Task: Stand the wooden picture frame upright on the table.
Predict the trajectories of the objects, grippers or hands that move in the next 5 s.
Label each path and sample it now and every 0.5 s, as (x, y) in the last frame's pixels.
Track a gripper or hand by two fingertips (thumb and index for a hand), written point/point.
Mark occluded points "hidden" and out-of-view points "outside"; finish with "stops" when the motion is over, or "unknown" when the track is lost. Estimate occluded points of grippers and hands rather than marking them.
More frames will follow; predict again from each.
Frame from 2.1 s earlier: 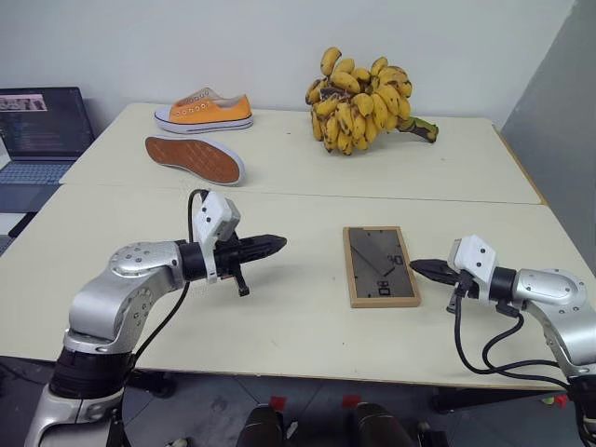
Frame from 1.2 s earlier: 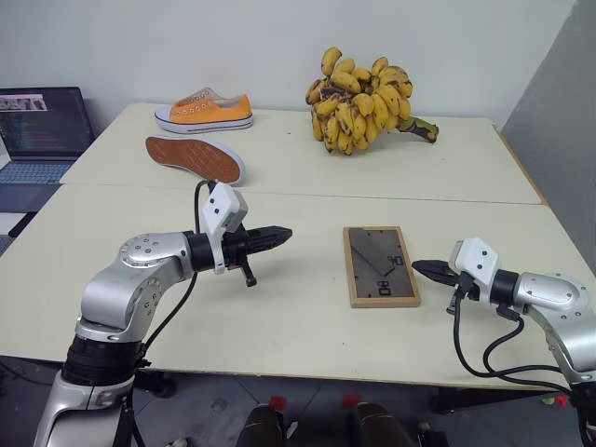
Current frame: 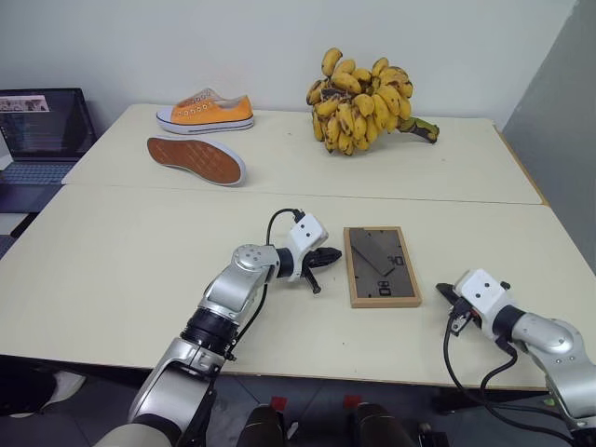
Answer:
wooden picture frame: (381, 266) (378, 267) (372, 265) (372, 265) (372, 265) (368, 263) (351, 254) (351, 250) (360, 244) (359, 224) (354, 184)
left gripper: (342, 254)/(340, 251) (342, 252)/(340, 250) (341, 250)/(339, 247) (319, 253)/(318, 255) (335, 269)/(327, 273) (346, 271)/(338, 275) (353, 270)/(346, 276) (351, 259)/(348, 269) (349, 251)/(345, 257) (346, 237)/(343, 242) (337, 210)/(332, 216)
right gripper: (436, 287)/(438, 284) (411, 277)/(413, 274) (413, 275)/(415, 272) (426, 276)/(427, 273) (421, 277)/(423, 274) (404, 275)/(406, 272) (379, 266)/(382, 263) (379, 267)/(381, 263) (387, 267)/(390, 264) (398, 252)/(404, 247) (405, 175)/(429, 157)
human hand: outside (13, 181)/(7, 167) (6, 184)/(2, 173) (11, 182)/(7, 170) (12, 183)/(9, 171) (25, 185)/(24, 173) outside outside outside outside outside

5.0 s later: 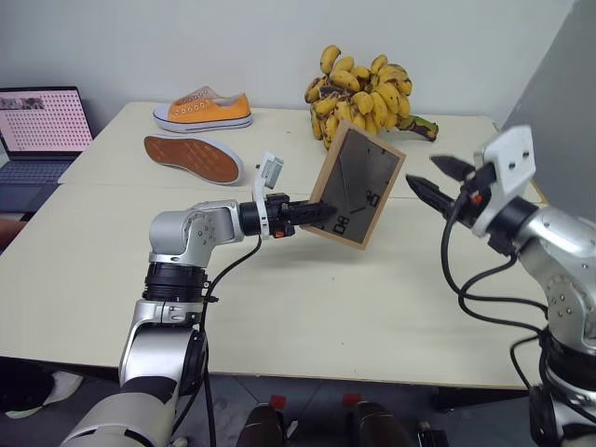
wooden picture frame: (354, 184) (359, 181) (363, 179) (364, 173) (365, 170) (361, 171) (342, 195) (342, 216) (346, 213) (347, 210) (350, 207)
left gripper: (337, 210)/(332, 216) (342, 207)/(338, 213) (347, 206)/(343, 212) (348, 198)/(344, 205) (349, 195)/(345, 201) (345, 195)/(341, 201) (327, 213)/(323, 219) (328, 230)/(324, 235) (331, 228)/(327, 232) stops
right gripper: (405, 175)/(429, 157) (372, 159)/(404, 141) (349, 155)/(382, 142) (359, 158)/(390, 144) (369, 163)/(400, 149) (395, 189)/(430, 162) (418, 214)/(440, 177) (382, 221)/(393, 192) (376, 216)/(382, 187) (380, 205)/(380, 184) (383, 197)/(380, 180)
human hand: outside (45, 163)/(55, 157) (30, 149)/(41, 144) outside outside outside outside outside outside (46, 196)/(56, 186) outside

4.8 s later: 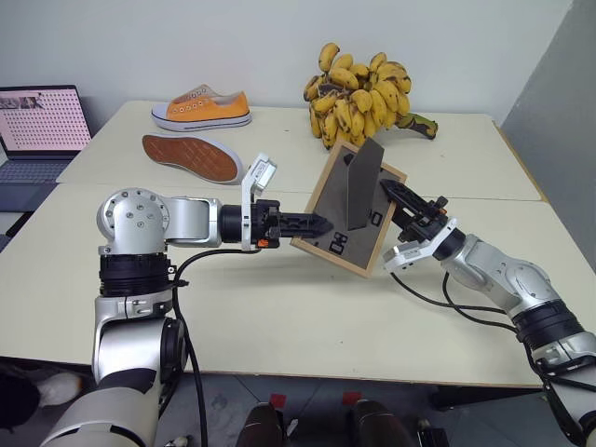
wooden picture frame: (349, 208) (351, 206) (351, 206) (344, 211) (334, 219) (307, 173) (305, 198) (312, 212) (326, 217) (332, 217) (335, 215)
left gripper: (333, 225)/(330, 230) (333, 225)/(330, 230) (334, 226)/(330, 231) (342, 220)/(333, 233) (291, 190)/(274, 185) (257, 201)/(235, 187) (236, 227)/(210, 206) (229, 228)/(202, 207) (230, 230)/(203, 209) (244, 231)/(217, 208) (259, 232)/(233, 205)
right gripper: (382, 198)/(379, 182) (384, 195)/(381, 178) (385, 194)/(382, 177) (378, 202)/(375, 185) (367, 209)/(364, 193) (331, 195)/(334, 175) (321, 226)/(334, 210) (319, 243)/(334, 231) (322, 250)/(338, 240) (347, 264)/(362, 250) (376, 281)/(392, 260)

